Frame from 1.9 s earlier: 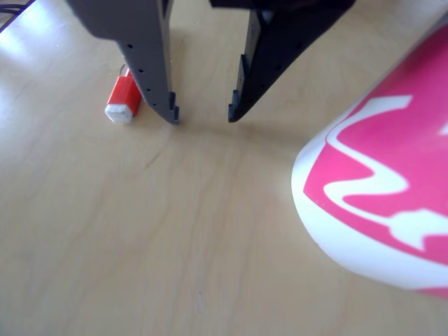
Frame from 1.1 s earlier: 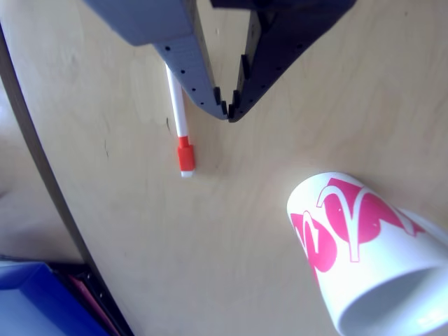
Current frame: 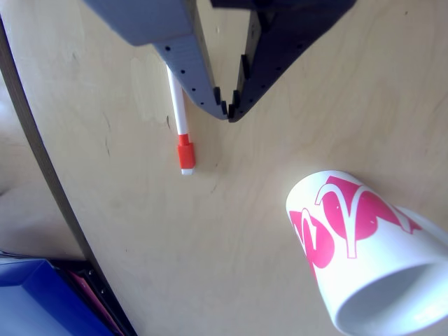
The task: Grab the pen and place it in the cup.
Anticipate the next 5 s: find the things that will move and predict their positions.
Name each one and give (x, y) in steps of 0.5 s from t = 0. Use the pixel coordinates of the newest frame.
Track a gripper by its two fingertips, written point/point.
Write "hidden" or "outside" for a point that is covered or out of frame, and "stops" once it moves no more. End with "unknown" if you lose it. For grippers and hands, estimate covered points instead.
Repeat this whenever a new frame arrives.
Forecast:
white marker pen with red cap: (178, 110) (175, 108) (174, 93) (180, 79) (198, 77) (209, 91) (205, 105) (204, 117) (215, 116) (227, 115) (205, 127)
grey and black gripper: (226, 120)/(231, 122) (226, 120)/(231, 122) (226, 120)/(231, 122) (217, 121)/(231, 122) (204, 123)/(231, 122) (204, 123)/(231, 122) (204, 123)/(231, 122) (202, 123)/(231, 122) (193, 124)/(231, 122) (185, 125)/(231, 122) (186, 125)/(231, 122)

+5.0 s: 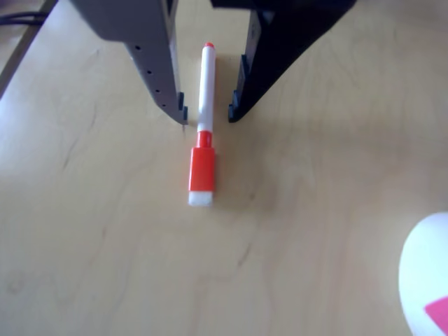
white marker pen with red cap: (205, 127) (206, 124) (208, 125) (218, 124) (223, 123) stops
grey and black gripper: (186, 125)/(231, 122) (186, 125)/(231, 122) (194, 124)/(231, 122) (207, 122)/(232, 122) (213, 122)/(232, 122) stops

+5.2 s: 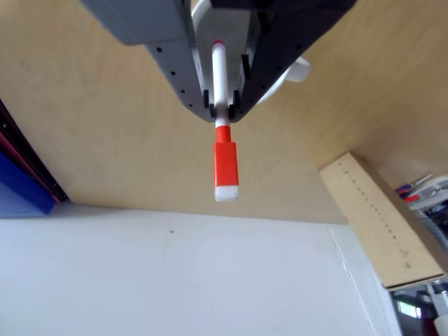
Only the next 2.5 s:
white marker pen with red cap: (223, 123) (241, 35) (231, 41) stops
grey and black gripper: (213, 122)/(232, 122) (152, 123)/(231, 122) stops

